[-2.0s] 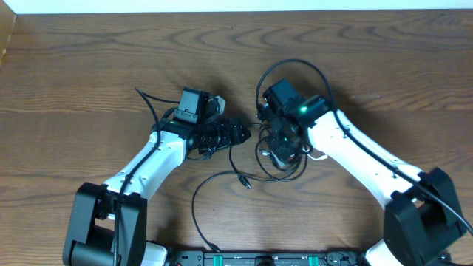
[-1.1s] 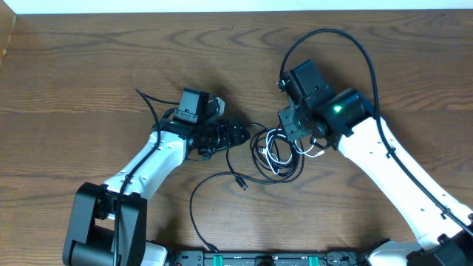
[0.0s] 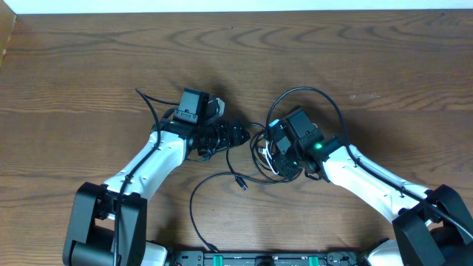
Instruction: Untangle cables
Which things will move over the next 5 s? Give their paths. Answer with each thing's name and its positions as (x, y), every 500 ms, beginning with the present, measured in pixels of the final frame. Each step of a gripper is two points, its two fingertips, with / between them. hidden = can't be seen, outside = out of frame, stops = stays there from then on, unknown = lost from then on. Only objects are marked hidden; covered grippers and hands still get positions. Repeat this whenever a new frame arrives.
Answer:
right gripper: (275, 161)/(285, 174) (274, 162)/(285, 175) (276, 165)/(283, 173) (272, 129)/(274, 132) (283, 119)/(283, 123) (278, 148)/(280, 155) (270, 162)/(277, 173) (261, 167)/(268, 177) (253, 170)/(258, 177) (249, 171)/(252, 176) (255, 159)/(256, 163)

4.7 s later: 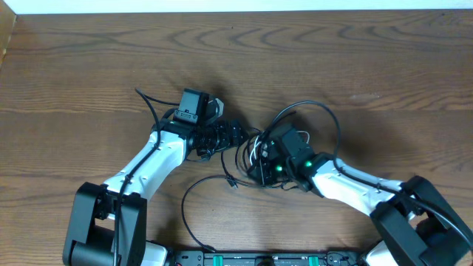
white cable: (275, 150) (274, 150) (275, 149) (277, 147) (278, 150) (277, 154) (274, 157) (273, 157) (272, 156) (269, 154) (270, 168)
left gripper: (249, 134)/(249, 137) (245, 134)/(245, 137) (243, 135)/(243, 138) (243, 136)/(243, 139) (242, 137)/(242, 140) (242, 137)/(242, 140) (242, 137)/(242, 140) (240, 136)/(240, 139) stops
right gripper: (248, 171)/(250, 175) (259, 151)/(260, 155) (265, 137)/(265, 141) (262, 131)/(262, 135) (263, 124)/(263, 128) (266, 129)/(268, 135) (271, 155)/(274, 163) (264, 168)/(269, 175) (261, 172)/(265, 177) (261, 131)/(262, 134) (290, 120)/(291, 124)

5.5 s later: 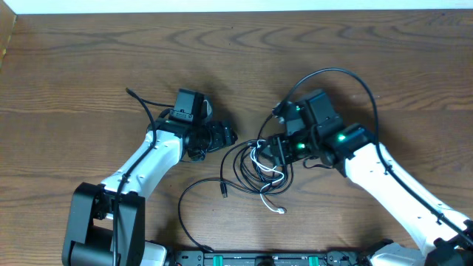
black coiled cable bundle: (251, 174) (251, 174) (251, 174) (248, 173) (233, 167) (263, 166) (309, 161) stops
white cable: (269, 168) (269, 168) (269, 170) (270, 167) (265, 132) (315, 127) (347, 137) (347, 142) stops
left gripper: (237, 136)/(237, 139) (220, 137)/(220, 140) (213, 137)/(213, 140) stops
right gripper: (259, 149)/(262, 156) (253, 155)/(259, 166) (253, 159)/(258, 167) (253, 151)/(255, 154) (287, 92)/(288, 96) (359, 105)/(359, 110) (373, 122)/(374, 126) (336, 128)/(338, 132) (316, 127)/(318, 136) (319, 130)/(321, 138) (321, 132)/(322, 136)

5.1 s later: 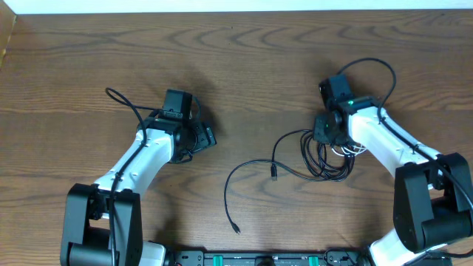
black coiled cable bundle: (310, 163) (315, 165) (289, 149) (275, 151) (271, 151) stops
white cable: (347, 143) (345, 145) (314, 115) (293, 119) (280, 119) (280, 121) (280, 121) (280, 122) stops
right gripper: (321, 132)/(322, 136) (322, 135)/(323, 138) (308, 116)/(308, 119) (307, 119)/(307, 125) (295, 128)/(299, 139) (271, 133)/(280, 144) (268, 136)/(277, 147) (269, 135)/(275, 142) (271, 123)/(274, 127) (280, 122)/(284, 129) (268, 138)/(277, 148)

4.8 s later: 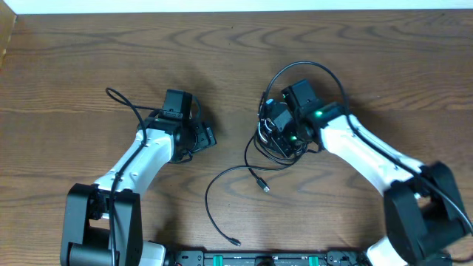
black coiled cable bundle: (270, 151) (270, 151) (269, 151) (267, 153) (265, 157) (245, 147) (249, 123) (257, 113) stops
white cable: (279, 125) (279, 125) (278, 126) (276, 127) (275, 126) (261, 92) (279, 67) (283, 73) (276, 80) stops
right gripper: (269, 138)/(277, 148) (267, 138)/(276, 149) (266, 144)/(271, 151) (263, 140)/(265, 144) (258, 127)/(259, 130) (257, 64)/(258, 68) (288, 21)/(289, 25) (366, 16)/(369, 22) (359, 28)/(362, 35) (312, 56)/(319, 65) (301, 74)/(311, 85)

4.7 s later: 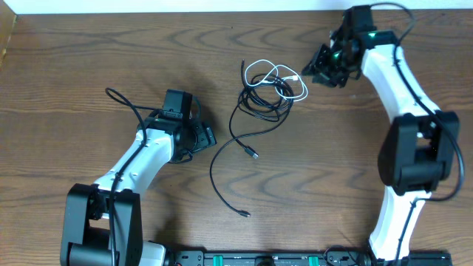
right gripper: (302, 71)/(313, 81) (300, 76)/(310, 88) (297, 82)/(307, 95) (295, 83)/(306, 98) (295, 89)/(302, 104) (290, 88)/(295, 102) (289, 90)/(292, 97) (295, 79)/(299, 83) (306, 61)/(310, 65) (295, 89)/(302, 102) (288, 90)/(295, 104)

